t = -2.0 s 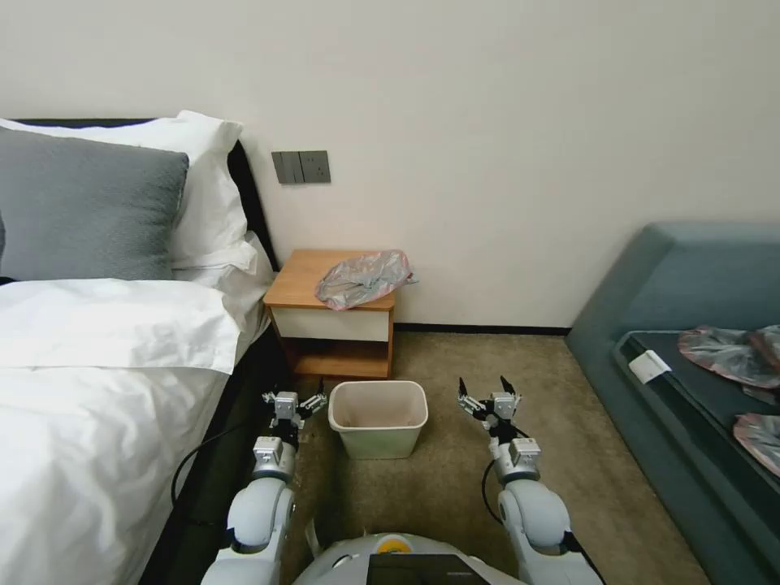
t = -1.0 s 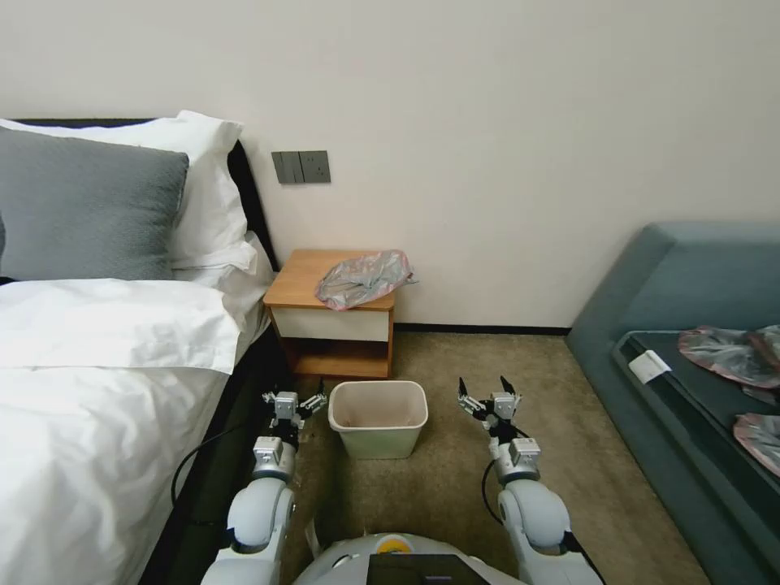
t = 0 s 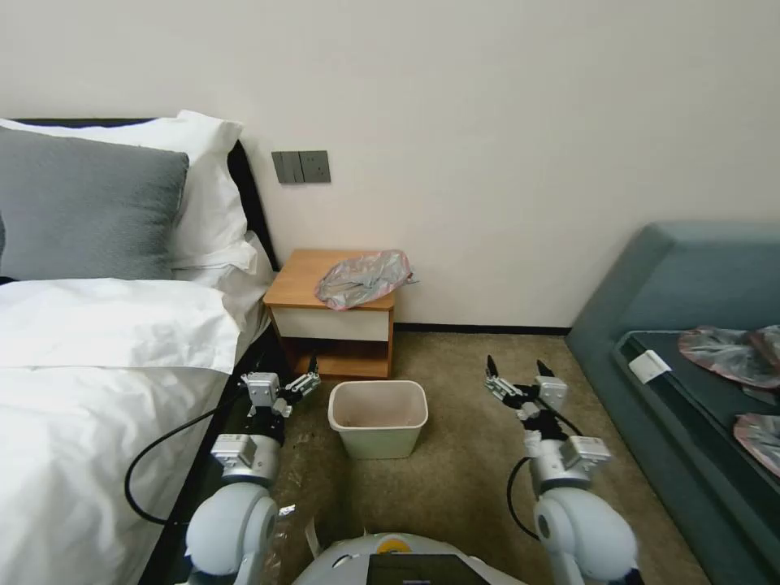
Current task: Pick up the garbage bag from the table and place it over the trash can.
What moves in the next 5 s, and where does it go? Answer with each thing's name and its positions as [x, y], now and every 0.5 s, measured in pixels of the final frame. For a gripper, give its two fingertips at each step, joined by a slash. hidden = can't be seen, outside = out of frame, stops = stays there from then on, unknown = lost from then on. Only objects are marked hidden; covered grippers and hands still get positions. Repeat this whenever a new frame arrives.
gray garbage bag with red trim: [363, 279] [363, 279] [363, 279] [363, 279] [363, 279] [363, 279] [363, 279] [363, 279] [362, 279] [359, 286] [353, 298]
robot's left gripper: [267, 350]/[315, 350] [267, 349]/[318, 349] [264, 353]/[312, 351] [261, 356]/[311, 354] [256, 360]/[307, 356] [254, 359]/[305, 356] [252, 363]/[303, 358] [254, 365]/[304, 360] [255, 367]/[306, 362] [258, 367]/[308, 364] [265, 366]/[314, 364]
robot's right gripper: [540, 361]/[491, 356] [551, 364]/[502, 353] [519, 360]/[482, 348] [510, 354]/[476, 342] [493, 337]/[470, 320] [470, 311]/[457, 290] [442, 292]/[436, 268] [422, 291]/[419, 266] [410, 282]/[408, 263] [409, 279]/[408, 274] [408, 279]/[408, 279]

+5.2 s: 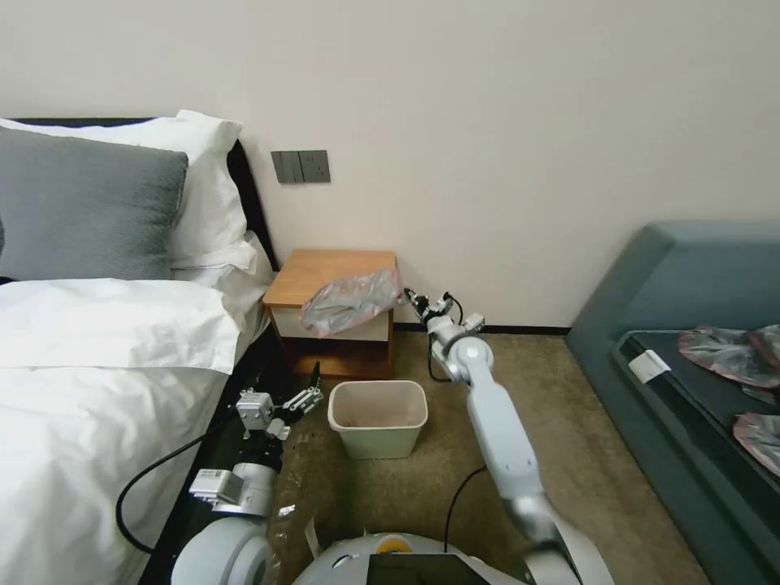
gray garbage bag with red trim: [351, 302] [347, 361] [335, 399] [344, 404] [350, 407] [349, 406] [349, 406] [350, 406] [359, 406] [363, 403] [367, 400]
robot's left gripper: [269, 364]/[317, 363] [270, 360]/[319, 360] [269, 358]/[319, 358] [268, 358]/[317, 358] [272, 361]/[320, 361] [275, 376]/[315, 376] [288, 392]/[311, 390] [299, 408]/[321, 406] [310, 408]/[330, 407] [313, 403]/[334, 403] [327, 398]/[346, 398]
robot's right gripper: [406, 287]/[406, 286] [387, 324]/[387, 323] [386, 363]/[386, 363] [402, 378]/[396, 372] [419, 383]/[405, 367] [424, 383]/[407, 365] [432, 383]/[416, 364] [442, 384]/[426, 365] [445, 389]/[429, 369] stops

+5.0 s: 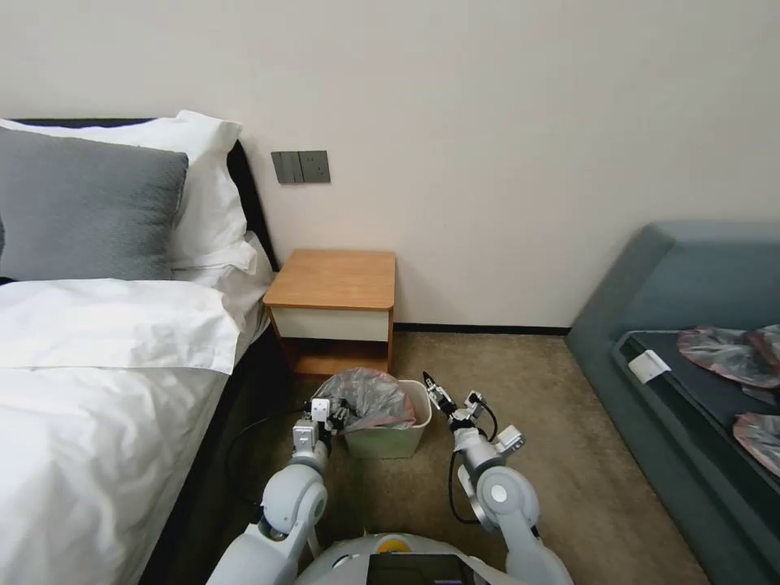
gray garbage bag with red trim: [367, 400] [371, 399] [375, 399] [380, 389] [379, 382] [375, 381] [372, 380] [371, 382] [371, 378] stops
pale green trash can: [381, 417] [385, 416] [389, 416] [393, 402] [394, 393] [391, 392] [389, 390] [387, 391] [384, 391] [380, 385] [375, 378]
robot's left gripper: [327, 398]/[346, 398] [334, 397]/[353, 398] [345, 400]/[349, 400] [348, 379]/[351, 379] [352, 368]/[356, 368] [343, 368]/[347, 368] [341, 367]/[344, 368] [338, 371]/[341, 372] [336, 374]/[339, 374] [332, 368]/[335, 368] [328, 367]/[331, 366]
robot's right gripper: [442, 392]/[425, 373] [445, 392]/[428, 374] [448, 394]/[431, 375] [453, 373]/[428, 361] [418, 368]/[387, 367] [421, 370]/[389, 367] [412, 366]/[390, 363] [400, 361]/[396, 361] [409, 345]/[409, 345] [434, 345]/[434, 345] [437, 350]/[437, 350]

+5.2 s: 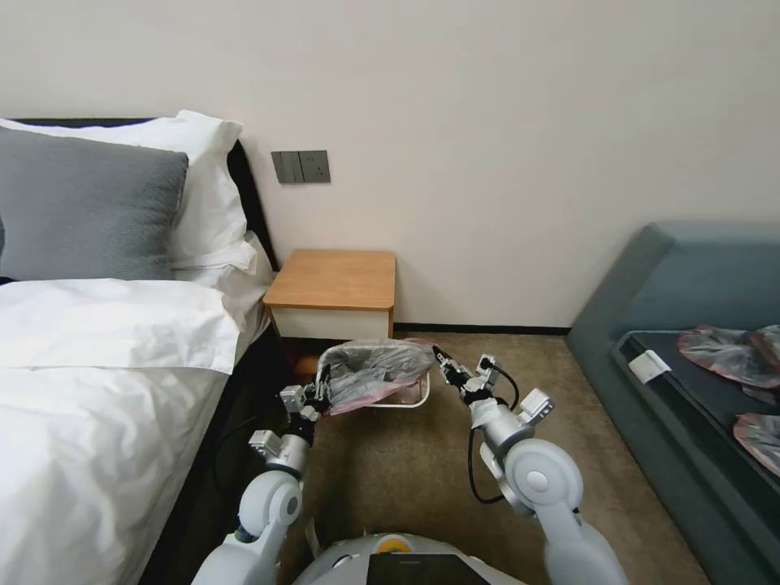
pale green trash can: [373, 375] [367, 372] [362, 369] stops
robot's left gripper: [325, 365]/[328, 365] [319, 364]/[322, 364] [313, 362]/[316, 361] [313, 358]/[316, 357] stops
robot's right gripper: [439, 351]/[435, 348] [447, 356]/[430, 343] [430, 369]/[414, 344] [404, 380]/[389, 353] [392, 381]/[378, 358] [389, 372]/[383, 363] [387, 370]/[387, 370] [377, 390]/[377, 390] [378, 408]/[378, 408] [394, 407]/[394, 407] [406, 403]/[405, 403]

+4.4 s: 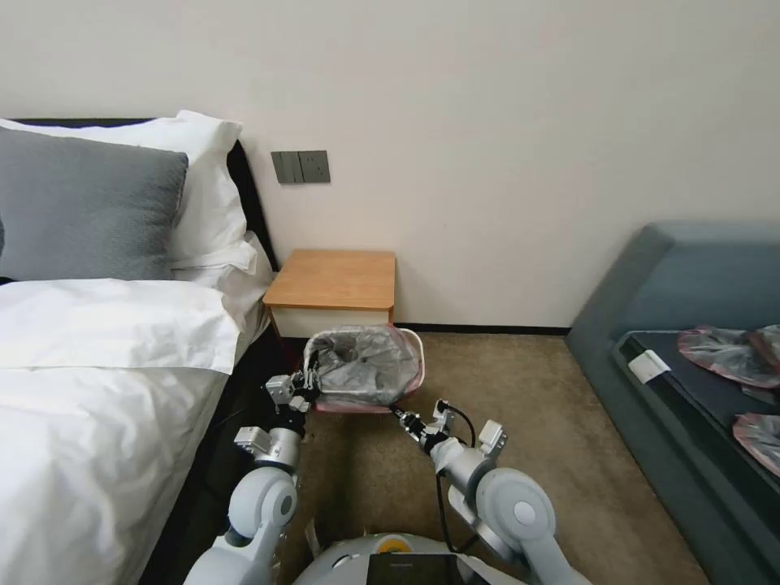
robot's right gripper: [389, 408]/[389, 408] [404, 403]/[404, 403] [435, 413]/[422, 404] [456, 354]/[427, 349] [438, 346]/[402, 356] [430, 346]/[409, 351] [421, 349]/[420, 349] [422, 345]/[421, 345] [434, 342]/[434, 342] [434, 339]/[434, 339] [428, 338]/[428, 338]

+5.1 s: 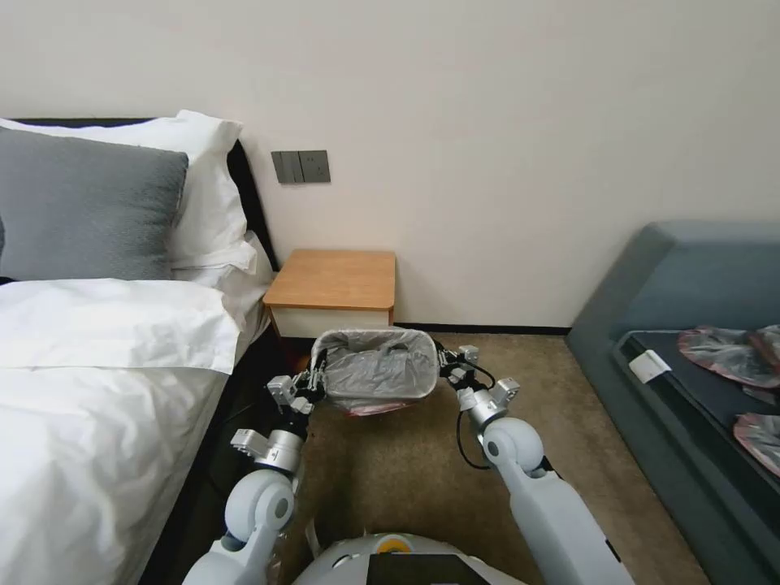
pale green trash can: [374, 366] [370, 366] [370, 369] [372, 373] [372, 372] [373, 371] [375, 369] [380, 370] [384, 372] stops
robot's left gripper: [321, 350]/[324, 349] [318, 350]/[321, 349] [316, 354]/[320, 354] [326, 351]/[329, 351] [325, 351]/[329, 351] [324, 351]/[327, 351] [326, 346]/[329, 346] [332, 342]/[335, 343] [336, 339]/[339, 340] [340, 339]/[344, 340] [339, 345]/[342, 346]
robot's right gripper: [428, 338]/[428, 338] [447, 352]/[436, 352] [461, 315]/[427, 325] [396, 325]/[368, 356] [351, 349]/[341, 364] [350, 362]/[350, 362] [356, 360]/[356, 360] [362, 364]/[362, 364] [363, 370]/[363, 371] stops

